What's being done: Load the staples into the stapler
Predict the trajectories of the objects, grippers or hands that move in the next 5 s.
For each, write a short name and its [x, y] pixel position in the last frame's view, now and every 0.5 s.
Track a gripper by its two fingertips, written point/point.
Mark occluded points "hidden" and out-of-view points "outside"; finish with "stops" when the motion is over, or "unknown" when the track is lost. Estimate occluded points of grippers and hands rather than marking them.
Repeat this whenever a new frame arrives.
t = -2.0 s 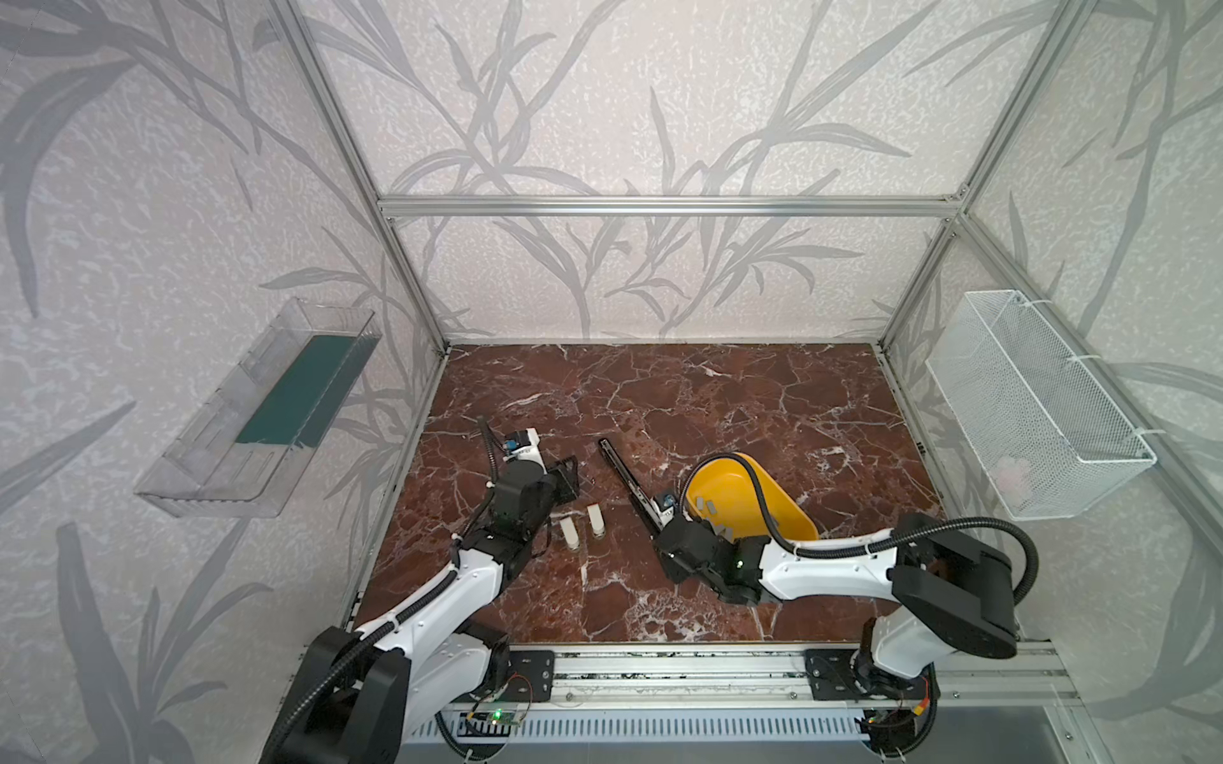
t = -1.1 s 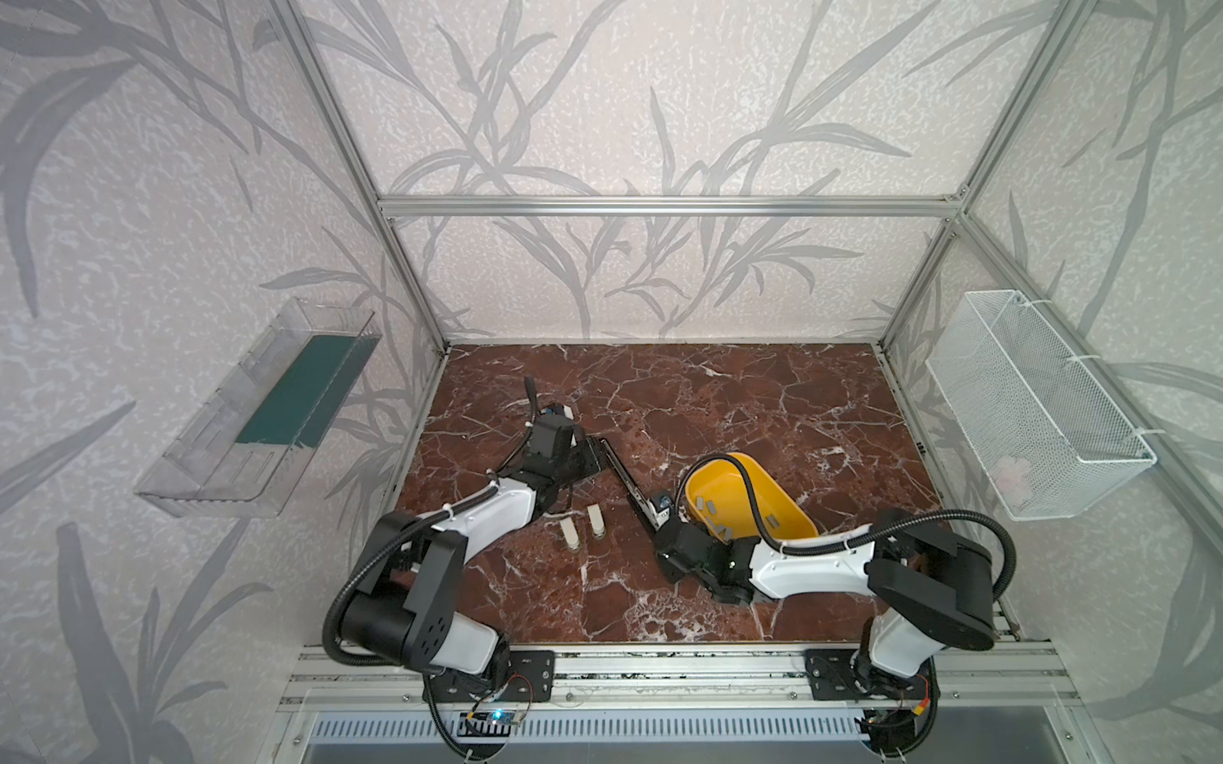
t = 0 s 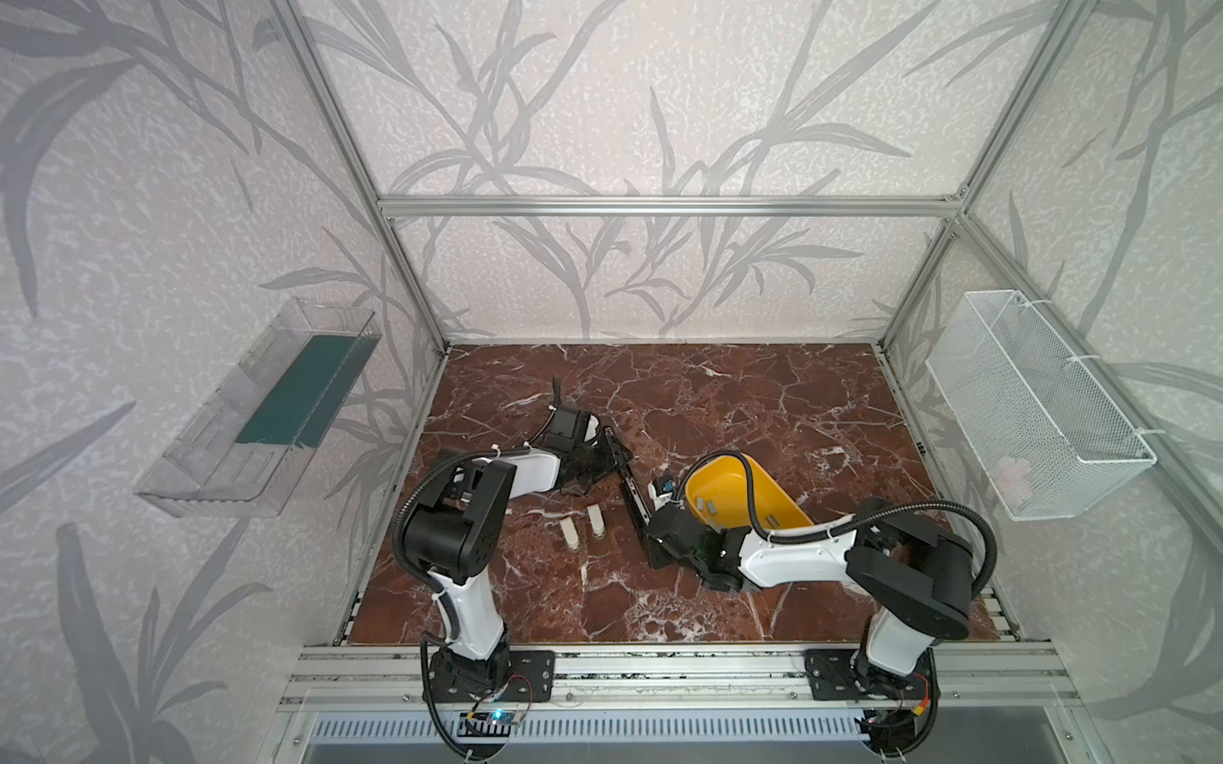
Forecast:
black stapler: [633, 489] [629, 493] [625, 497] [620, 498] [615, 497] [618, 498] [621, 502] [631, 510] [640, 510] [650, 516] [654, 520]
robot's left gripper: [619, 461]/[635, 452] [620, 464]/[635, 455] [617, 458]/[630, 448] [618, 453]/[630, 445] [616, 446]/[627, 441] [622, 440]/[639, 442] [629, 440]/[647, 444] [639, 450]/[658, 458] [645, 455]/[663, 466] [650, 463]/[669, 476] [657, 475]/[678, 495]

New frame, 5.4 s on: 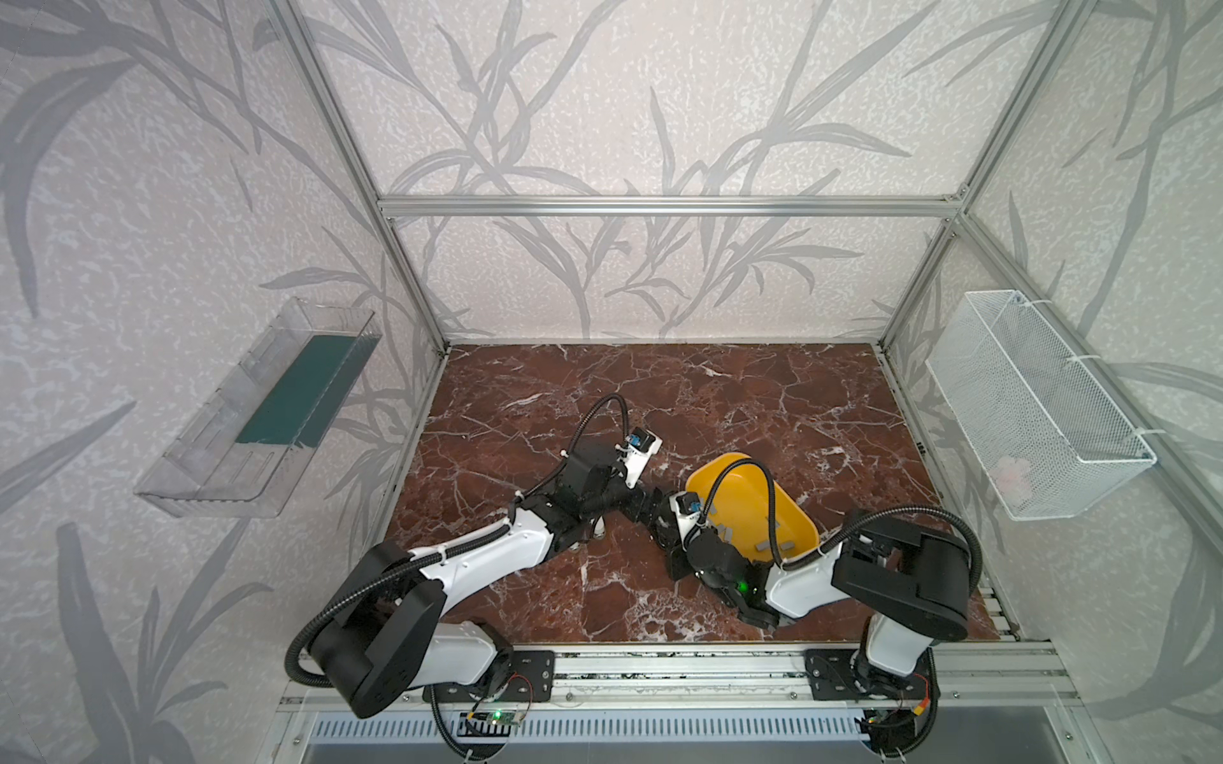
robot's left gripper: [650, 466]/[679, 495] [640, 457]/[670, 484] [636, 455]/[667, 480] [634, 454]/[662, 473] [640, 458]/[665, 473] [641, 463]/[666, 475] [641, 465]/[666, 475] [641, 465]/[665, 476] [640, 465]/[665, 476] [611, 455]/[639, 463] [601, 450]/[630, 456]
robot's right gripper: [659, 528]/[666, 524] [660, 530]/[667, 526] [652, 534]/[671, 523] [652, 524]/[665, 516] [647, 526]/[658, 520] [648, 529]/[657, 524] [644, 528]/[652, 524] [639, 530]/[647, 526] [648, 552]/[659, 546] [645, 530]/[673, 515] [640, 531]/[662, 518]

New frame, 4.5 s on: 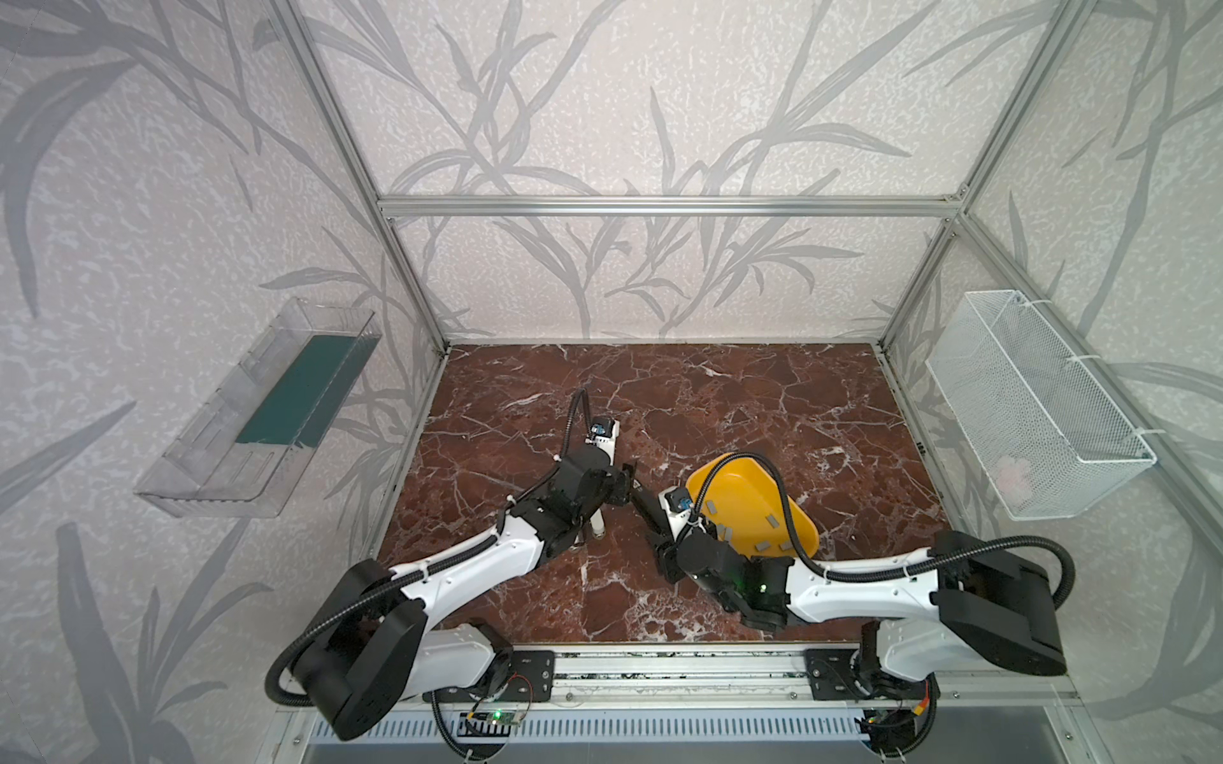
robot's left gripper: [611, 455]/[639, 463] [601, 450]/[630, 456] [586, 447]/[618, 452] [542, 444]/[585, 444] [496, 453]/[543, 444] [486, 454]/[538, 444] [475, 463]/[524, 456] [470, 442]/[517, 433] stops
robot's right gripper: [645, 530]/[673, 515] [640, 531]/[662, 518] [623, 531]/[643, 520] [704, 460]/[735, 456] [812, 515]/[833, 526] [784, 510]/[801, 521] [842, 460]/[879, 480] [819, 462]/[860, 470] [803, 448]/[849, 450] [794, 446]/[840, 444] [794, 444]/[841, 444]

